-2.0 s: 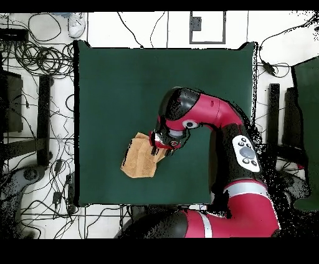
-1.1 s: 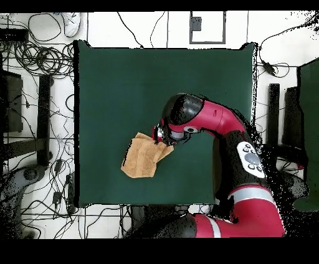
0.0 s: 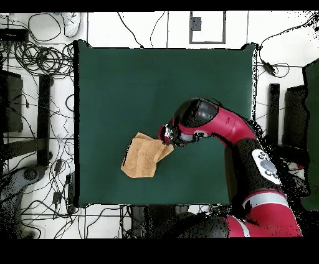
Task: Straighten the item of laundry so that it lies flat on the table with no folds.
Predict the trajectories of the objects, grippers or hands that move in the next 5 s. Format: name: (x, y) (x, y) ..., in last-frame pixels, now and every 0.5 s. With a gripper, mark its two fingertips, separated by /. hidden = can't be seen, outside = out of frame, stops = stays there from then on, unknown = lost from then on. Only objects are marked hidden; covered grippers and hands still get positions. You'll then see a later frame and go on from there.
gripper: (166, 144)/(166, 144) (156, 141)/(166, 143) (155, 140)/(164, 143) (154, 142)/(163, 144) (155, 144)/(163, 146) (157, 141)/(166, 143) (159, 136)/(168, 138) (162, 132)/(170, 134) (165, 135)/(174, 136) (167, 136)/(176, 137) (170, 133)/(179, 134)

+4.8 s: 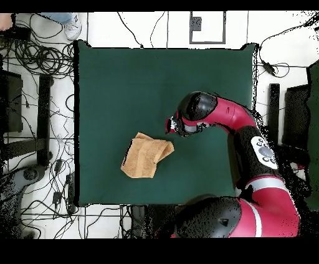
gripper: (170, 133)/(179, 134) (173, 131)/(182, 132) (171, 140)/(181, 141) (169, 148)/(178, 149) (167, 149)/(177, 151) (163, 155)/(172, 157) (164, 155)/(173, 157) (165, 146)/(173, 148) (164, 146)/(173, 148) (163, 148)/(172, 150) (163, 149)/(172, 151)

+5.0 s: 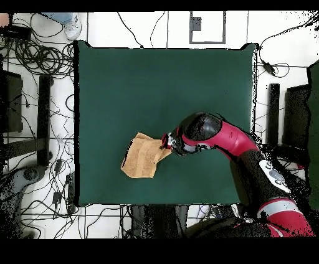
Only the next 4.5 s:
gripper: (163, 149)/(172, 151) (162, 150)/(171, 152) (162, 152)/(171, 154) (161, 151)/(170, 153) (161, 151)/(170, 154) (161, 151)/(170, 154) (158, 153)/(166, 155) (149, 152)/(157, 154) (143, 151)/(152, 153) (142, 152)/(150, 155)

